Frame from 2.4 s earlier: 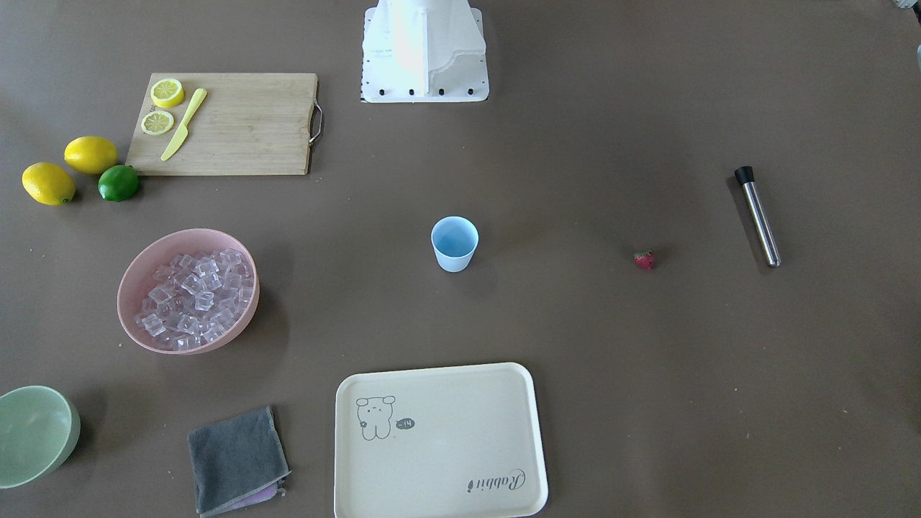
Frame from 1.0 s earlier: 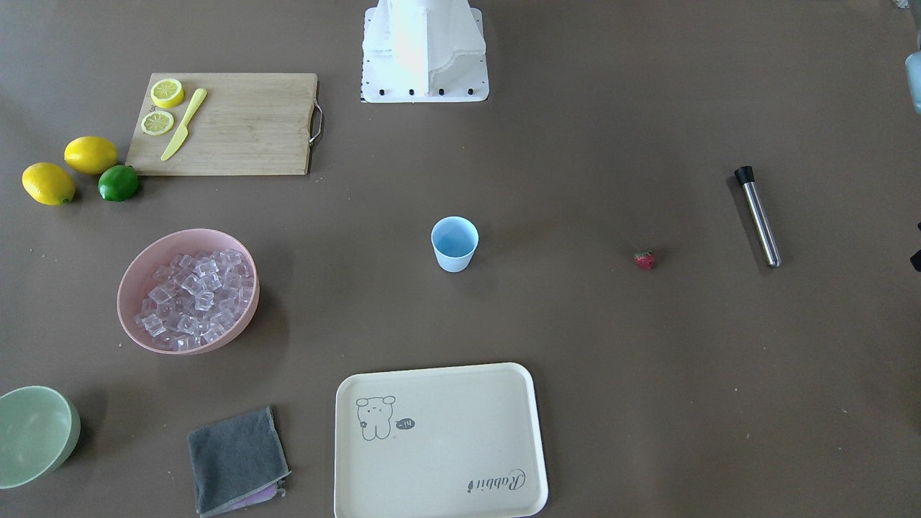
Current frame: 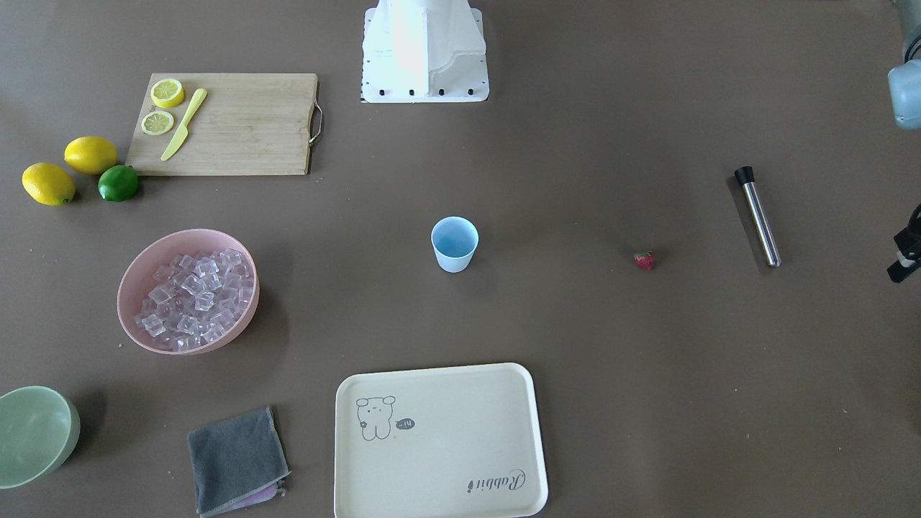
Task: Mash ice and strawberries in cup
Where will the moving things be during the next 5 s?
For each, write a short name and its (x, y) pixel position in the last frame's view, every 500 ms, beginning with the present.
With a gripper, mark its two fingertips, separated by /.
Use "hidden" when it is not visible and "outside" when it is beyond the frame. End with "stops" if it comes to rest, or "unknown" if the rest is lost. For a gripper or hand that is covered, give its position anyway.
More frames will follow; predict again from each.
clear ice cube: (207, 268) (207, 268) (207, 268) (207, 268) (207, 268) (207, 268) (207, 268) (208, 267) (208, 267) (209, 266) (247, 252)
robot's left gripper: outside/(894, 277) outside/(896, 283) outside/(892, 286) outside/(867, 292) outside/(865, 298) outside/(864, 304) outside/(863, 304) outside/(863, 304) outside/(863, 303) outside/(861, 304) outside/(856, 305)
robot's right gripper: outside (177, 259)/(107, 278) (185, 253)/(124, 272) (206, 251)/(150, 271) (228, 265)/(173, 284) (228, 265)/(174, 284) (227, 258)/(176, 275) (235, 257)/(189, 272) (228, 261)/(199, 271) (221, 265)/(206, 270) (215, 264)/(198, 269)

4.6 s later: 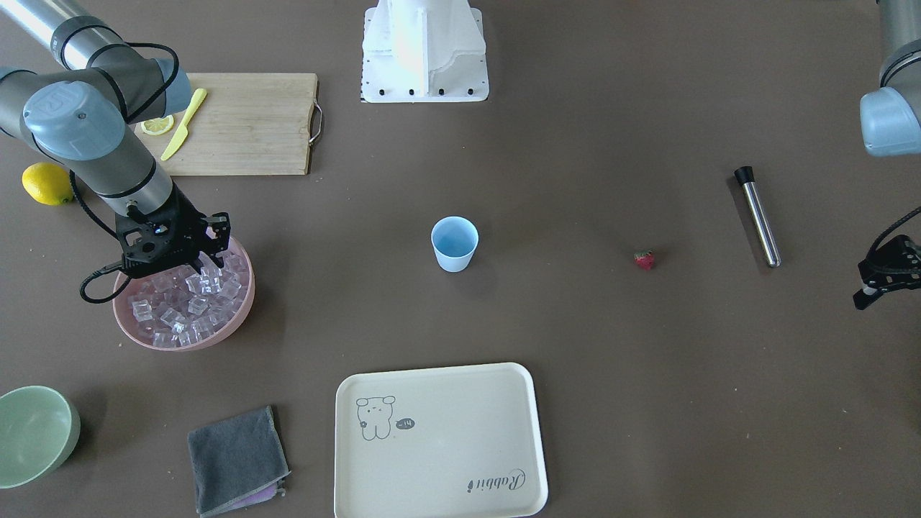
clear ice cube: (209, 266) (260, 247) (311, 228) (370, 232) (432, 242) (468, 245) (461, 237) (456, 230) hidden hidden hidden
robot's left gripper: outside/(860, 304) outside/(853, 305) (914, 326)/(843, 305) (913, 327)/(842, 306) (913, 328)/(843, 308) (913, 337)/(841, 316) (913, 335)/(841, 315) (910, 334)/(840, 314) (910, 334)/(840, 313) (887, 334)/(818, 312) (872, 333)/(804, 311)
robot's right gripper: (221, 265)/(205, 270) (213, 260)/(197, 266) (303, 225)/(284, 230) (440, 212)/(423, 216) (479, 246)/(463, 249) (477, 242)/(462, 246) (464, 239)/(449, 242) (466, 231)/(450, 235) (461, 214)/(411, 228) (321, 250)/(256, 270) (205, 287)/(134, 307)

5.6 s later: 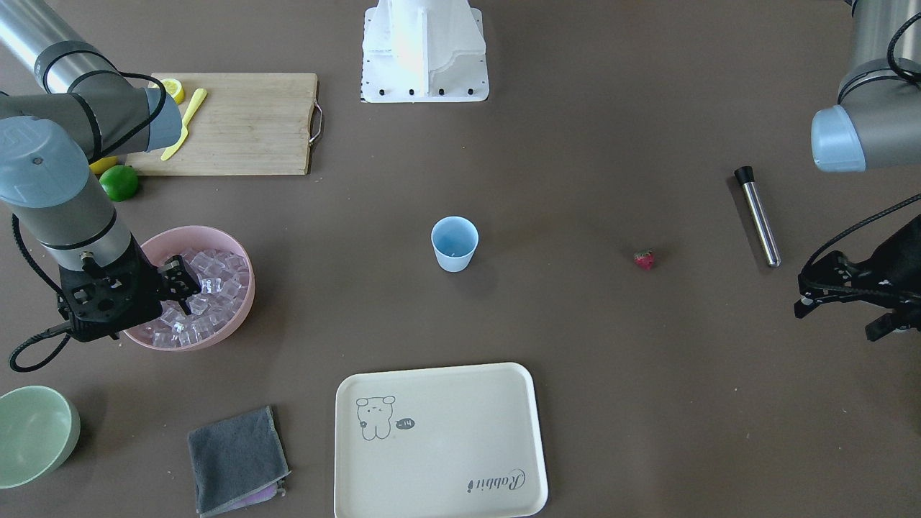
robot's right gripper: (185, 312)/(119, 334) (185, 306)/(121, 328) (189, 296)/(134, 316) (188, 293)/(136, 311) (187, 294)/(136, 312) (188, 295)/(137, 312) (187, 294)/(136, 312) (182, 298)/(134, 314) (175, 303)/(142, 314) (167, 307)/(151, 312) (156, 304)/(140, 309)

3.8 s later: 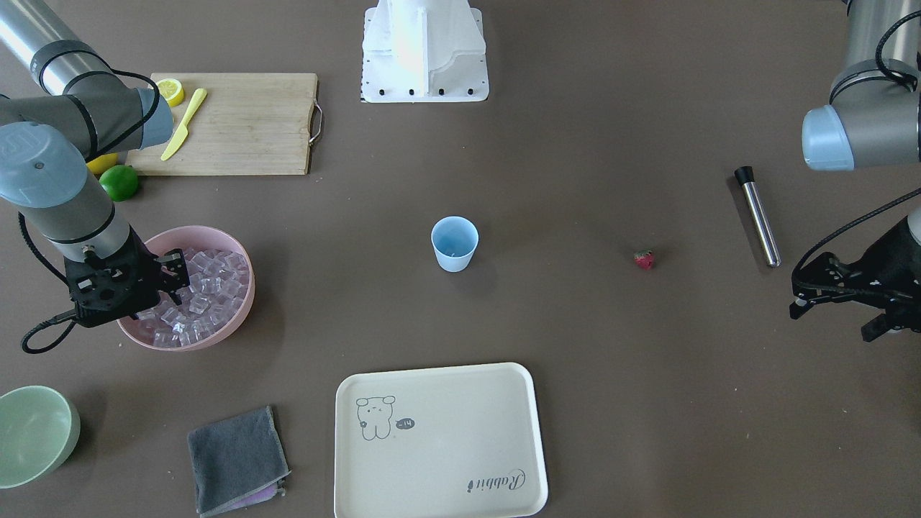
clear ice cube: (166, 304) (160, 303) (154, 302) (193, 290) (333, 255) (410, 235) (462, 222) (454, 227) hidden hidden hidden
robot's left gripper: (862, 335)/(794, 314) (861, 335)/(794, 314) (858, 339)/(792, 317) (851, 340)/(785, 318) (844, 342)/(778, 319) stops
robot's right gripper: (180, 300)/(136, 315) (168, 307)/(150, 313) (162, 306)/(146, 312) (185, 290)/(168, 295) (365, 251)/(349, 253) (466, 222)/(451, 223) (472, 228)/(457, 229) (461, 234)/(448, 235) (458, 237)/(444, 238) (471, 239)/(438, 241) (455, 250)/(401, 255)

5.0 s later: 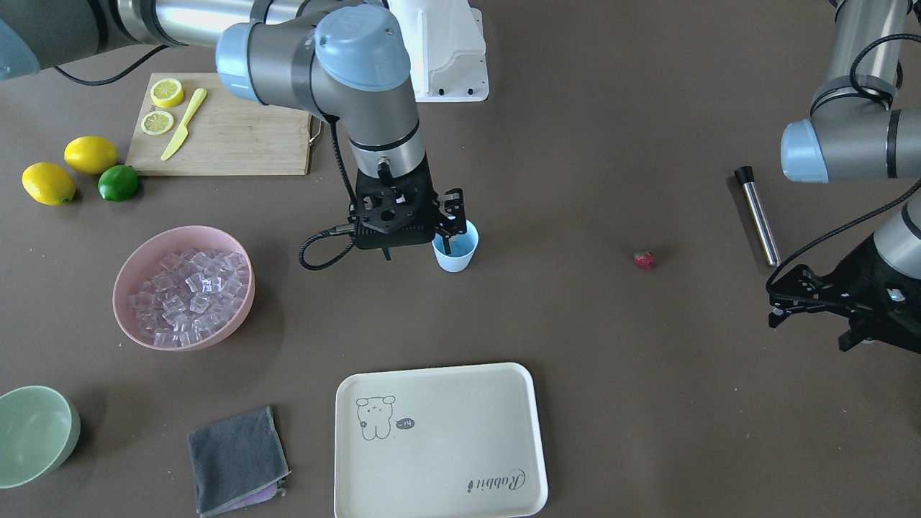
robot's left gripper: (839, 345)/(774, 323) (820, 344)/(757, 321) (814, 346)/(751, 323) stops
robot's right gripper: (446, 252)/(392, 257) (303, 293)/(250, 304) (254, 310)/(201, 324) (226, 306)/(174, 321) (209, 302)/(158, 317) (204, 301)/(153, 318) (195, 304)/(150, 320) (186, 310)/(154, 321) (180, 313)/(153, 322) (178, 313)/(155, 321) (177, 311)/(164, 316)

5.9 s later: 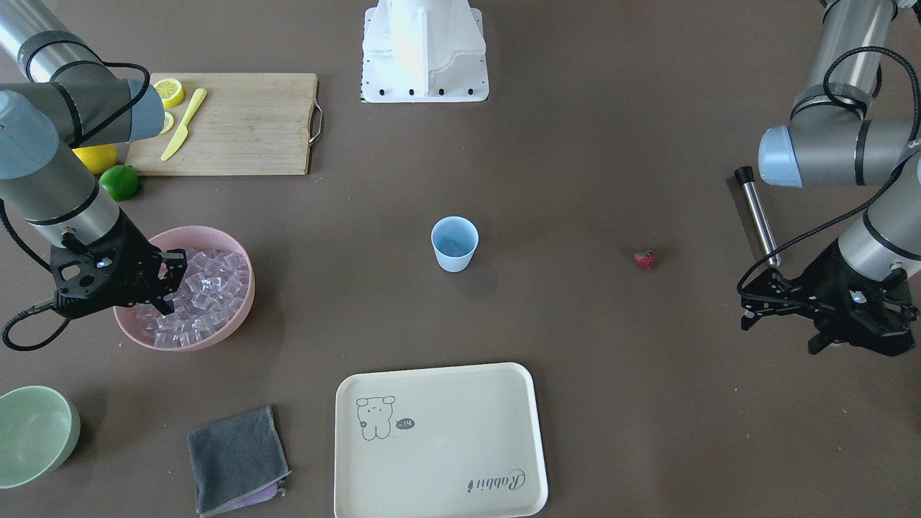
clear ice cube: (199, 304) (199, 304) (199, 304) (199, 304) (199, 304) (198, 303) (197, 302) (195, 300) (191, 301) (274, 272) (374, 235)
robot's right gripper: (171, 310)/(171, 310) (173, 313)/(173, 313) (186, 308)/(172, 313) (218, 297)/(176, 310) (216, 294)/(177, 305) (215, 294)/(182, 304) (211, 298)/(190, 303) (212, 297)/(193, 303) (203, 299)/(184, 304) (258, 274)/(236, 278) (389, 229)/(370, 232)

